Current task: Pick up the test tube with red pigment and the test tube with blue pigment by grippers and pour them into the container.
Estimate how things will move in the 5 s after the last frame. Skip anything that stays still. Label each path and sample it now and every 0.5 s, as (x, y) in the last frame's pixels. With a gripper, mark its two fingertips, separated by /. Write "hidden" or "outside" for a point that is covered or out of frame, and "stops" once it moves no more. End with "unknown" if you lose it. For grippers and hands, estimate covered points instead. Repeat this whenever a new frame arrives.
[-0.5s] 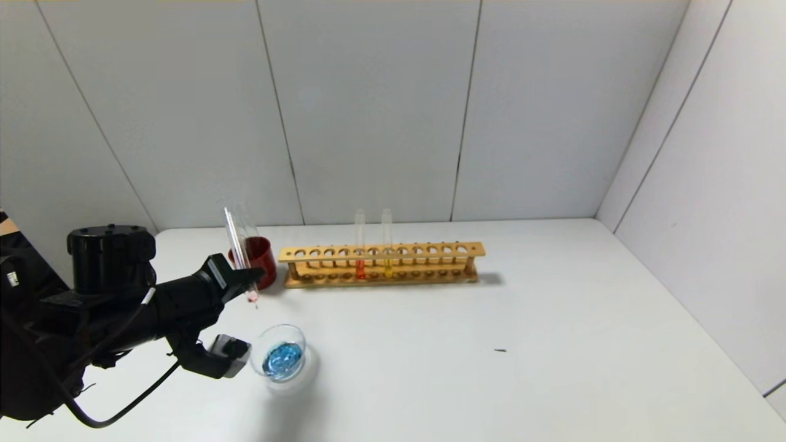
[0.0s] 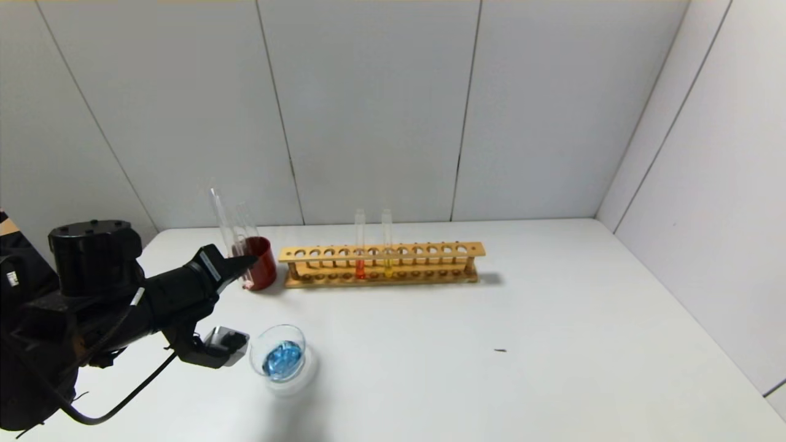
clear test tube with red residue: (231, 238) hidden hidden hidden (202, 206) (220, 219) (233, 230) (236, 247) (236, 258) stops
robot's left gripper: (253, 258)/(248, 263) (243, 254)/(240, 260) (166, 207)/(171, 217) (176, 167)/(187, 170) (197, 177)/(206, 178) (209, 182)/(218, 182) (223, 196)/(231, 196) (223, 203)/(241, 203) (207, 197)/(255, 198) (170, 154)/(231, 159) outside/(51, 167)

